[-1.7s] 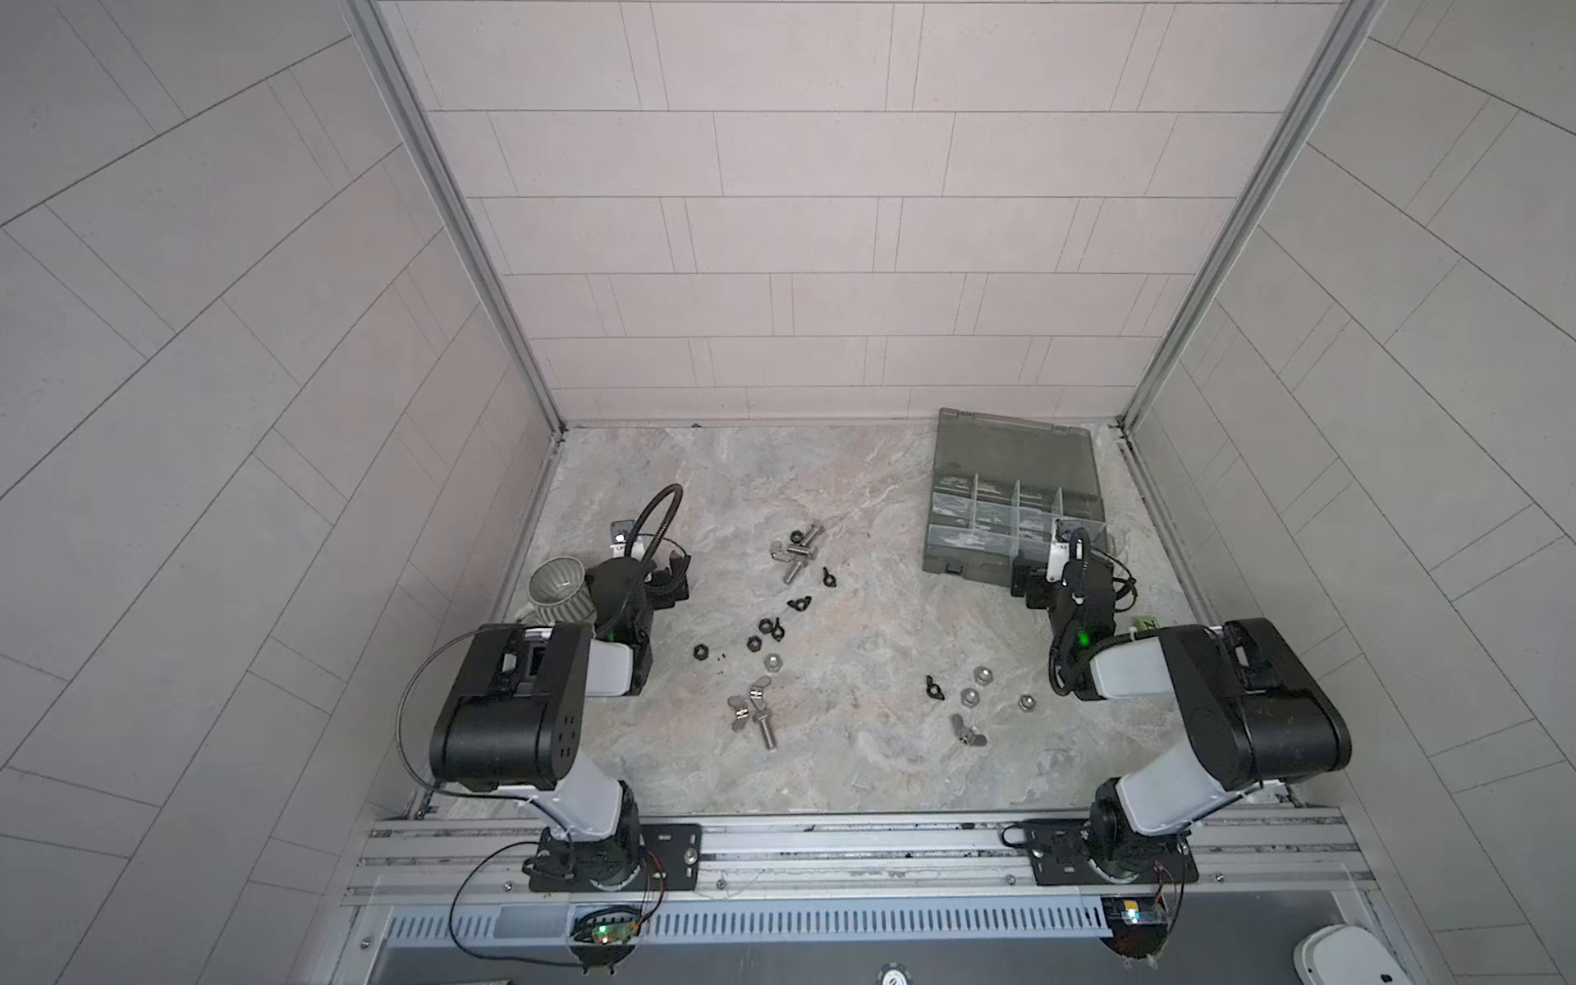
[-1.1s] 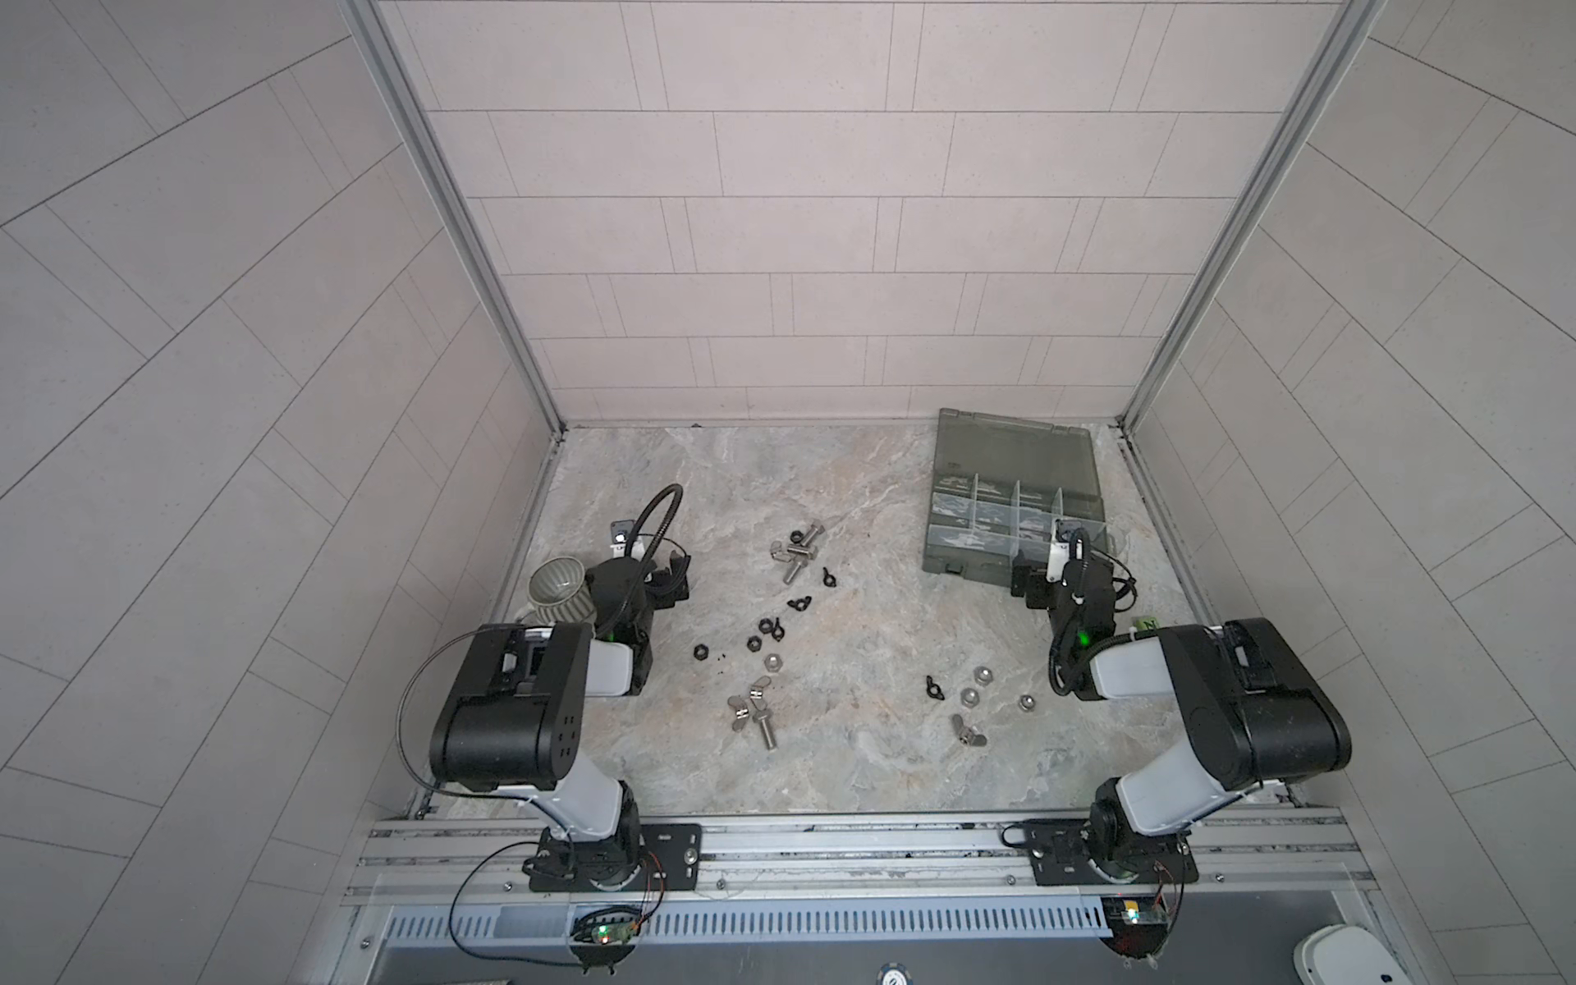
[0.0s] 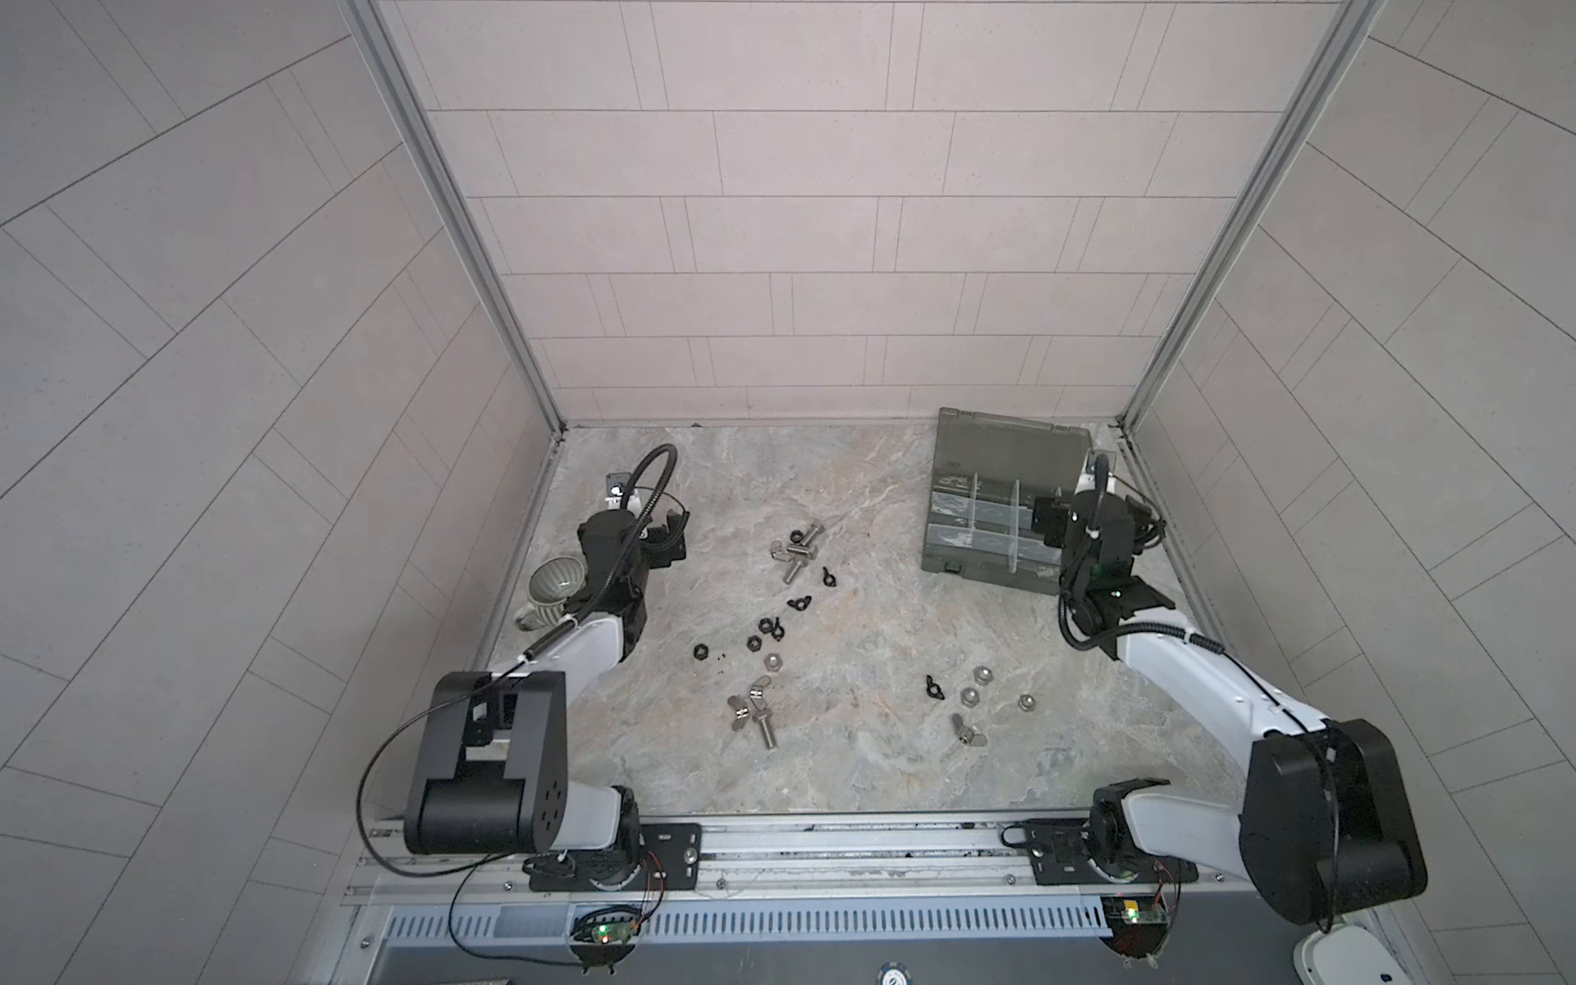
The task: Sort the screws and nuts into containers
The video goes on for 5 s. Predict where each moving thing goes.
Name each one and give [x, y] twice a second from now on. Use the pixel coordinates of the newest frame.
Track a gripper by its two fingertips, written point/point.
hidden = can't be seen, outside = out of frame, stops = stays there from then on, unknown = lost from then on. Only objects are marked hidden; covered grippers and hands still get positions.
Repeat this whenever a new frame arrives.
grey compartment box with open lid: [1015, 500] [1015, 500] [1015, 500] [1015, 500] [1015, 500] [1015, 502] [1015, 502] [1015, 502] [1011, 511] [991, 514] [959, 513]
left gripper: [667, 522]/[687, 522] [774, 513]/[789, 520] [881, 504]/[890, 518] [934, 509]/[938, 527] [948, 522]/[948, 539] [946, 520]/[946, 535] [936, 512]/[936, 525] [933, 517]/[933, 527] [933, 519]/[933, 529] [916, 524]/[916, 534] [887, 531]/[887, 541]
right gripper: [1034, 522]/[1049, 507] [1048, 554]/[1061, 533] [1061, 586]/[1074, 559] [1069, 603]/[1082, 572] [1076, 611]/[1087, 578] [1084, 621]/[1094, 586] stops

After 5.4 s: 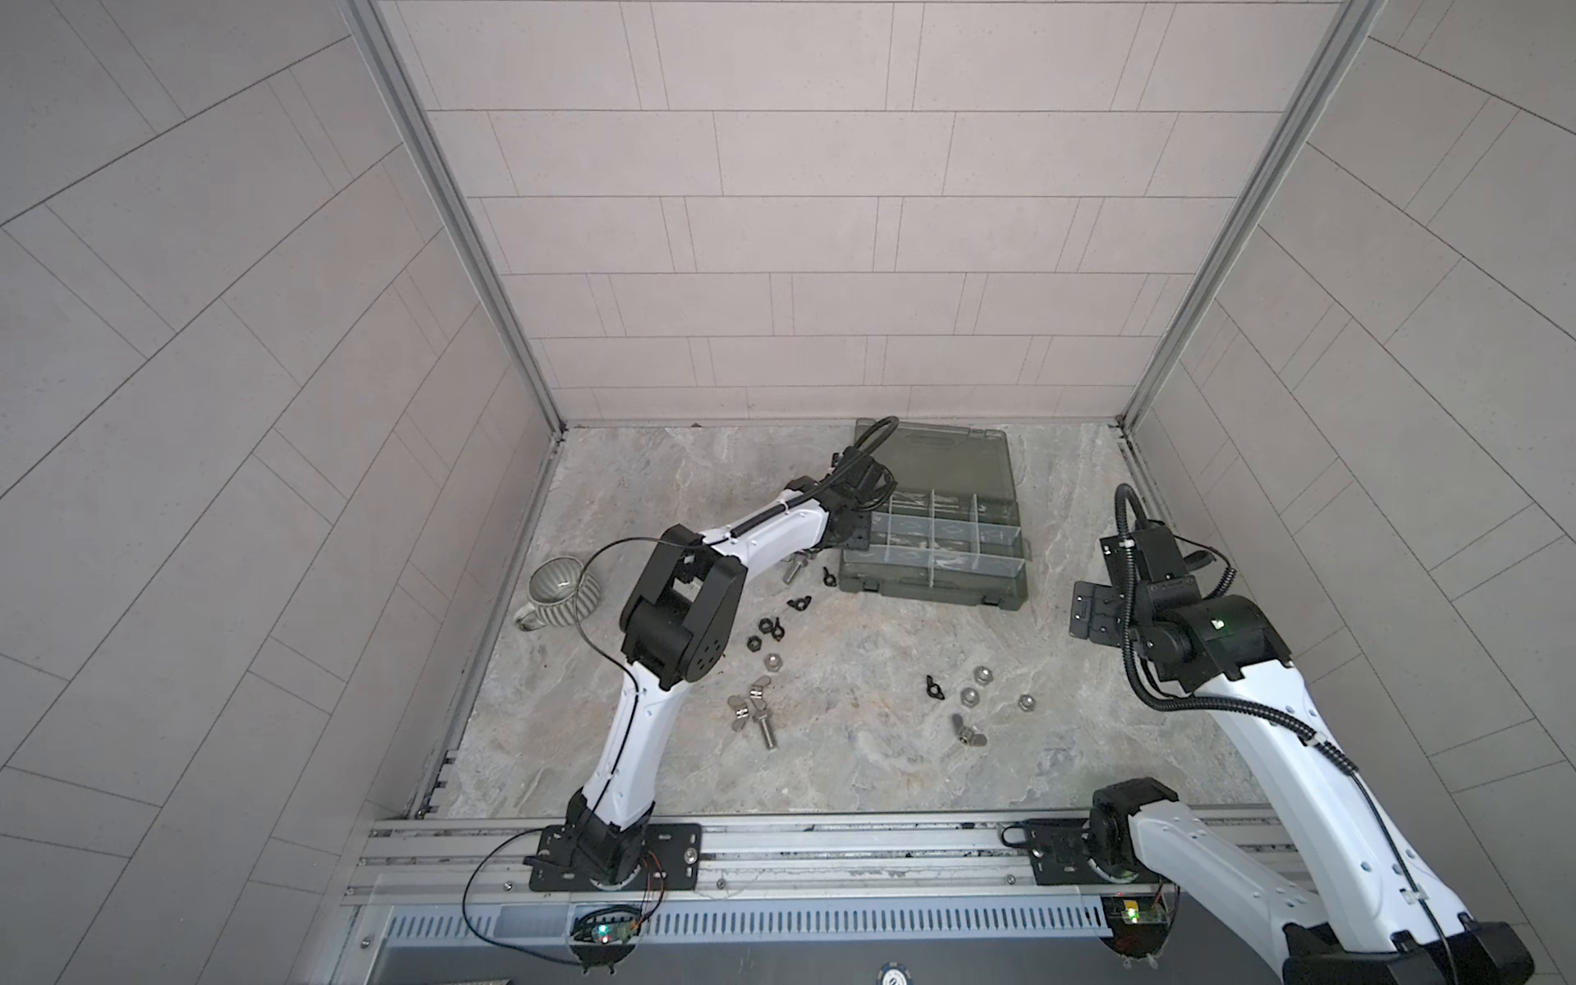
left gripper: [864, 537]/[864, 547] [862, 507]/[857, 532] [835, 557]/[827, 586] [872, 571]/[855, 603] [884, 578]/[863, 609] [896, 585]/[872, 615] [899, 585]/[874, 614] [899, 583]/[874, 612] [899, 581]/[874, 611] [906, 559]/[882, 589] [912, 542]/[887, 572]
right gripper: [1071, 630]/[1079, 593] [1049, 635]/[1052, 596] [1042, 677]/[1044, 640] [1027, 704]/[1032, 675] [1024, 704]/[1030, 681] [1020, 704]/[1027, 688] [1020, 700]/[1026, 686] [1020, 695]/[1025, 682] [1020, 689]/[1024, 677] [1002, 606]/[1007, 593] [993, 555]/[998, 543]

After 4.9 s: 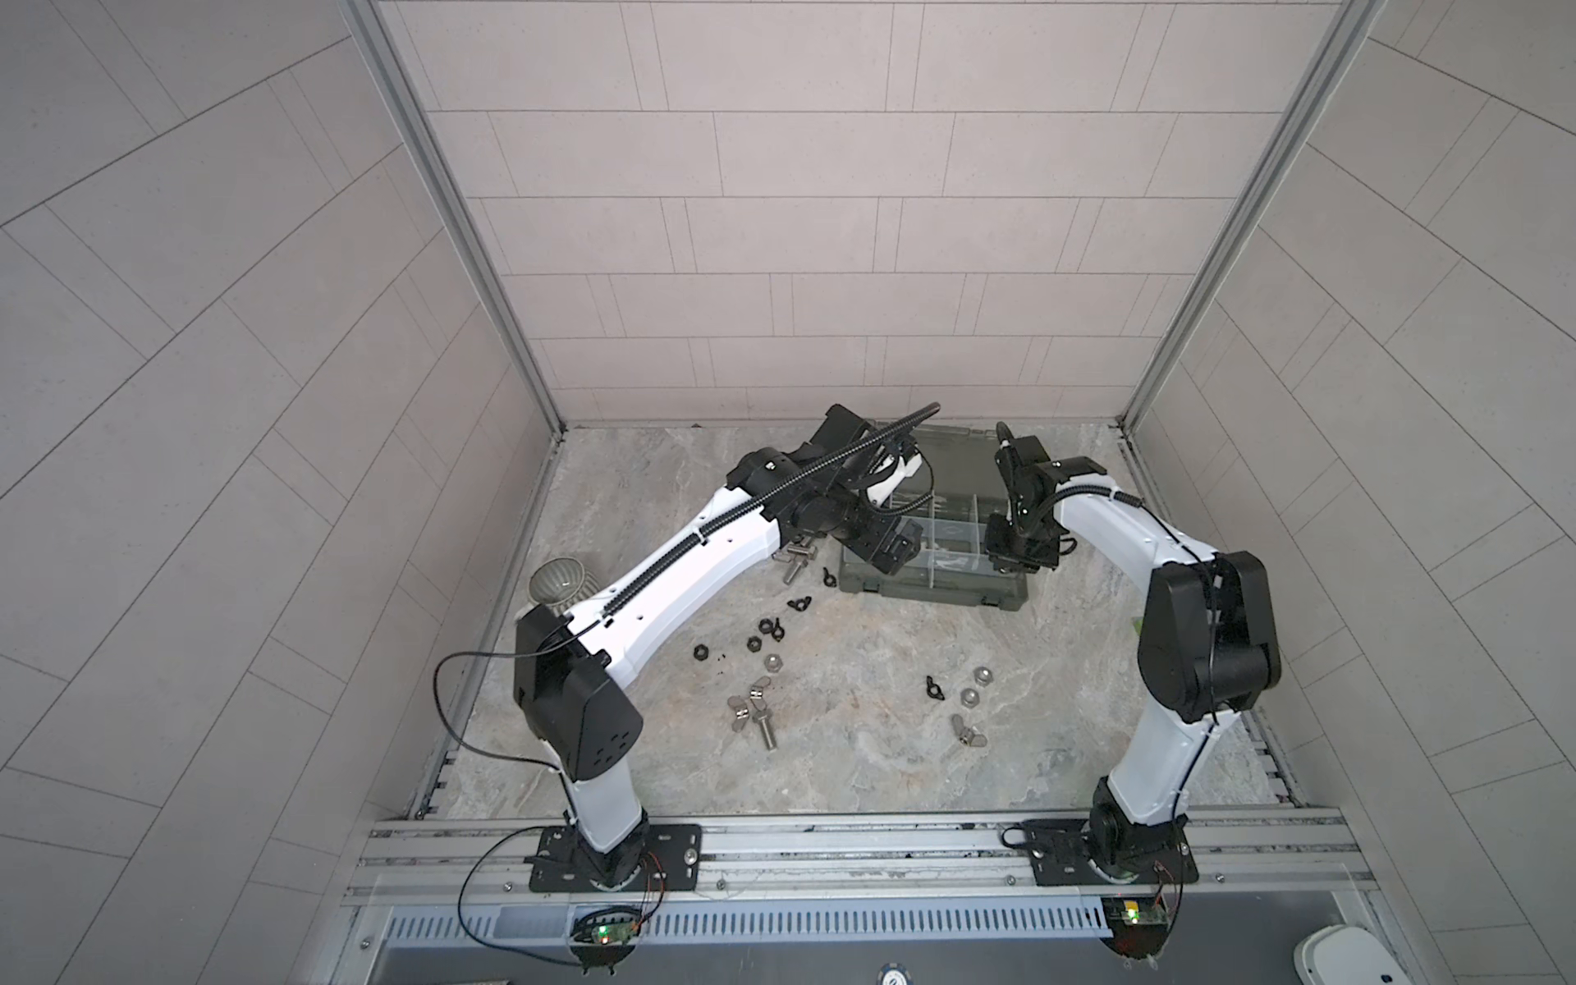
left gripper: [914, 544]/[889, 574] [904, 534]/[879, 564] [896, 532]/[872, 561] [907, 587]/[880, 617] [905, 615]/[878, 646] [900, 635]/[873, 669] [899, 640]/[872, 675] [899, 640]/[872, 675] [901, 636]/[874, 673] [911, 598]/[886, 631] [914, 559]/[889, 589]
right gripper: [992, 559]/[997, 547] [997, 539]/[1002, 527] [995, 532]/[1000, 512] [987, 632]/[992, 611] [981, 663]/[987, 642] [976, 676]/[983, 656] [976, 676]/[982, 660] [977, 673]/[982, 660] [978, 668]/[982, 656] [987, 589]/[992, 576] [992, 545]/[997, 533]

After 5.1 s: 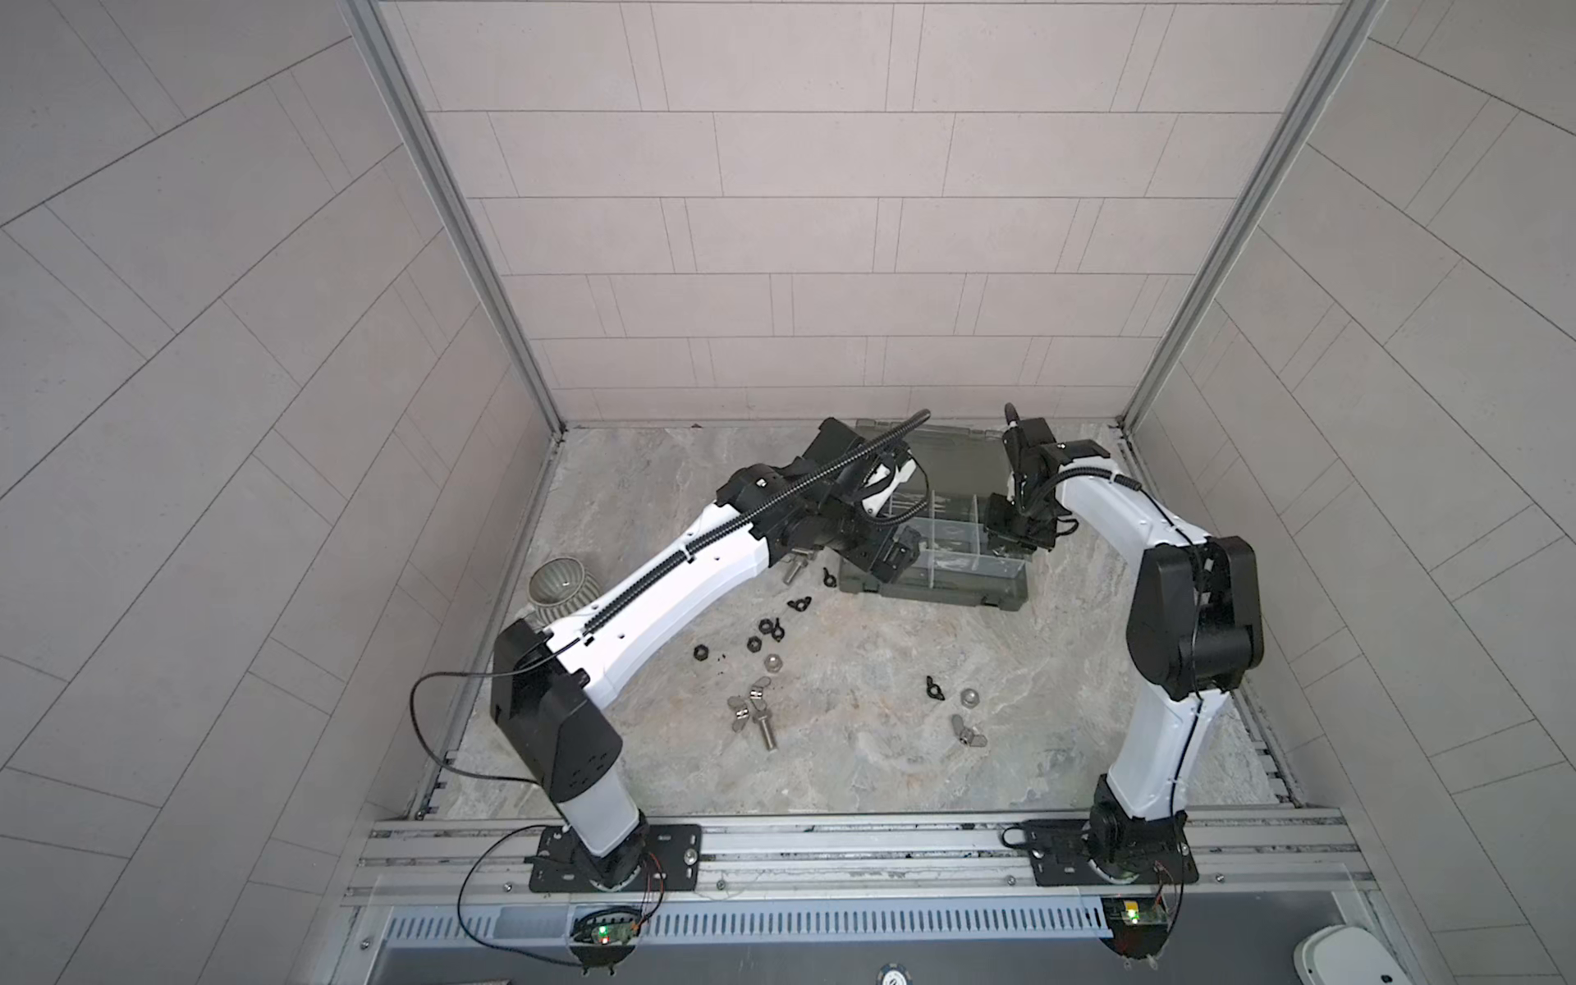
left gripper: [914, 552]/[889, 581] [909, 544]/[884, 574] [892, 558]/[868, 587] [858, 615]/[835, 648] [860, 677]/[835, 716] [876, 707]/[850, 748] [874, 701]/[849, 743] [872, 698]/[847, 739] [877, 690]/[853, 732] [889, 660]/[868, 700] [895, 587]/[878, 618]
right gripper: [992, 539]/[997, 527] [1002, 539]/[1007, 527] [994, 565]/[999, 544] [978, 641]/[983, 618] [978, 696]/[984, 672] [968, 700]/[976, 677] [965, 701]/[972, 683] [965, 698]/[971, 684] [964, 676]/[969, 664] [968, 627]/[973, 615] [980, 550]/[985, 537]

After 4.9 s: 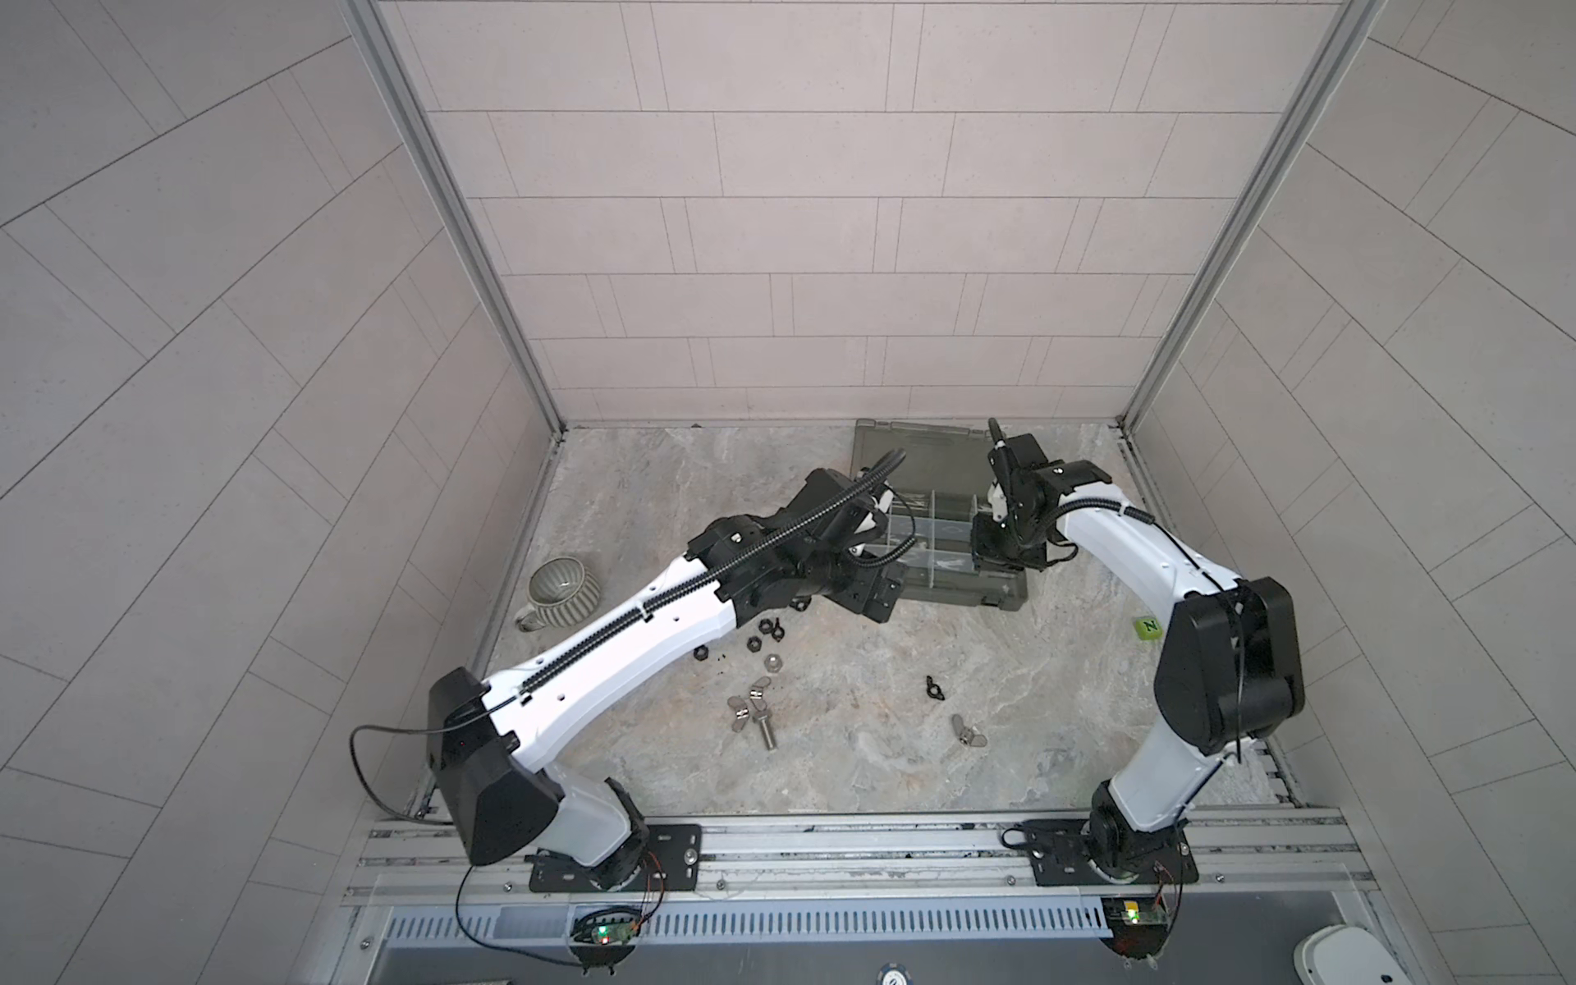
left gripper: [899, 591]/[882, 623] [882, 569]/[864, 596] [860, 580]/[843, 607] [837, 597]/[821, 625] [811, 625]/[800, 654] [791, 648]/[783, 677] [791, 652]/[786, 679] [793, 650]/[788, 675] [783, 657]/[778, 672] [781, 657]/[776, 670] [809, 627]/[804, 639]
right gripper: [978, 554]/[982, 542] [990, 532]/[995, 520] [982, 529]/[990, 510] [979, 550]/[992, 535] [982, 607]/[1002, 610] [985, 653]/[1012, 670] [990, 652]/[1015, 670] [992, 650]/[1017, 667] [992, 650]/[1017, 667] [997, 650]/[1022, 670] [1006, 649]/[1030, 669]

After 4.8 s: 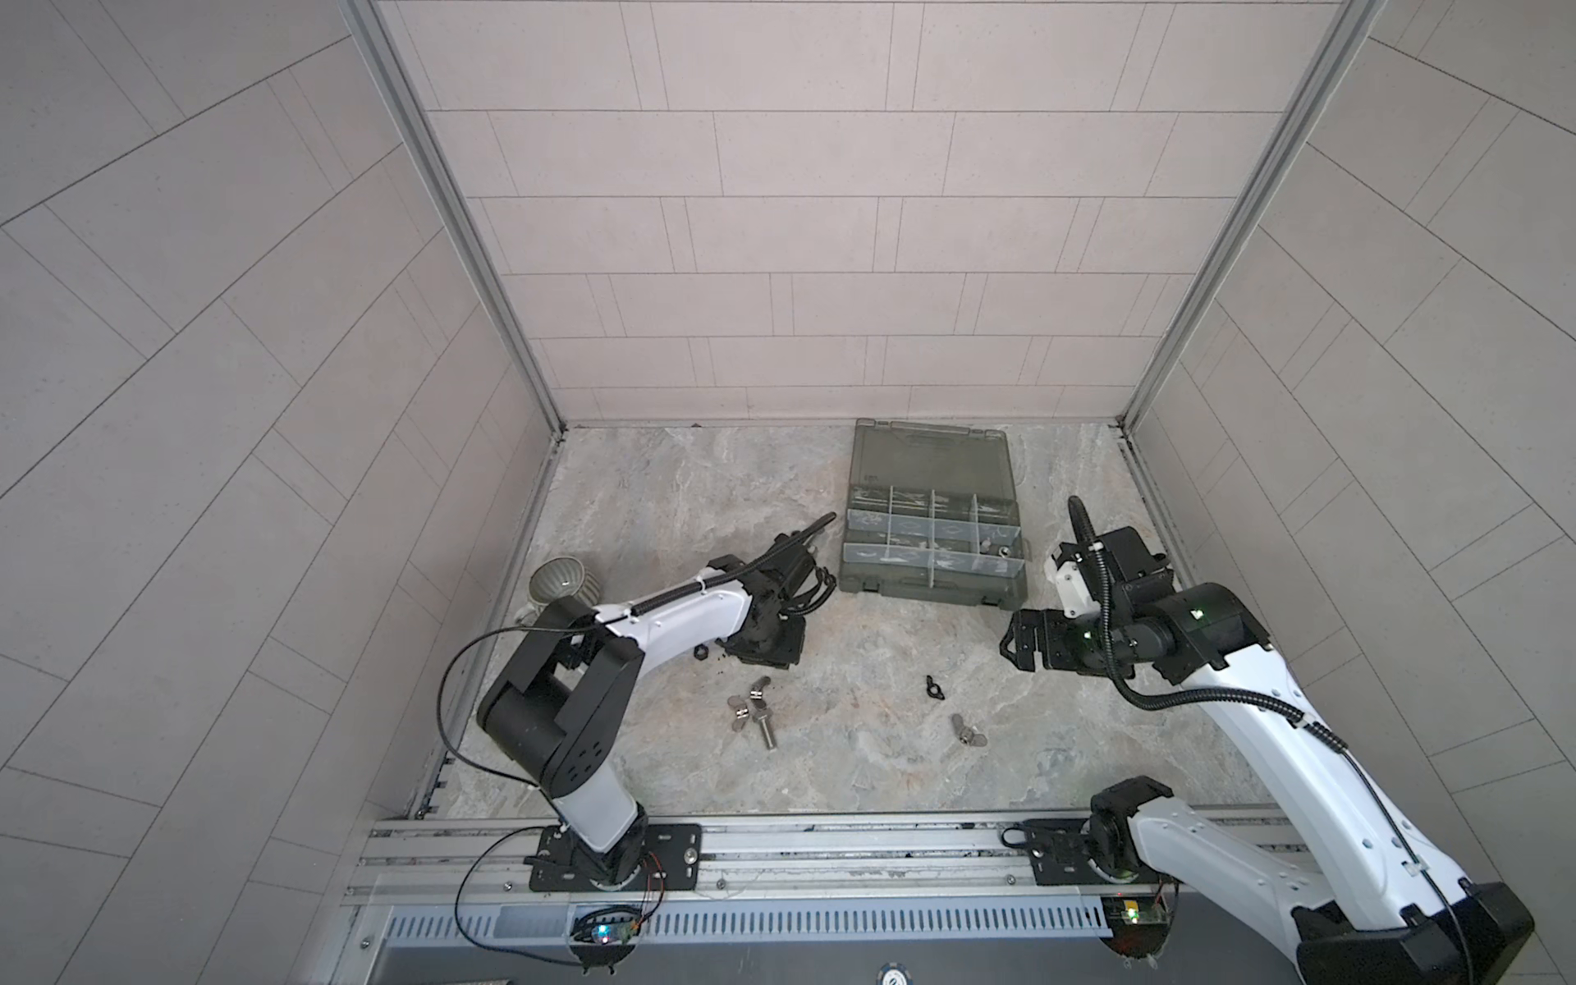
left gripper: [785, 650]/[781, 662] [844, 591]/[839, 604] [903, 542]/[898, 554] [961, 538]/[956, 551] [996, 542]/[989, 556] [985, 527]/[975, 543] [954, 496]/[943, 516] [905, 485]/[893, 508] [828, 505]/[818, 527] [805, 515]/[794, 536] [816, 521]/[803, 539]
right gripper: [1002, 653]/[1027, 672] [1012, 644]/[1035, 664] [1021, 635]/[1043, 654] [1029, 628]/[1052, 649] [1046, 637]/[1066, 660] [1055, 637]/[1072, 660] [1045, 622]/[1061, 641] [1010, 601]/[1025, 617] [936, 569]/[952, 583] [923, 558]/[940, 570] [950, 559]/[967, 572]

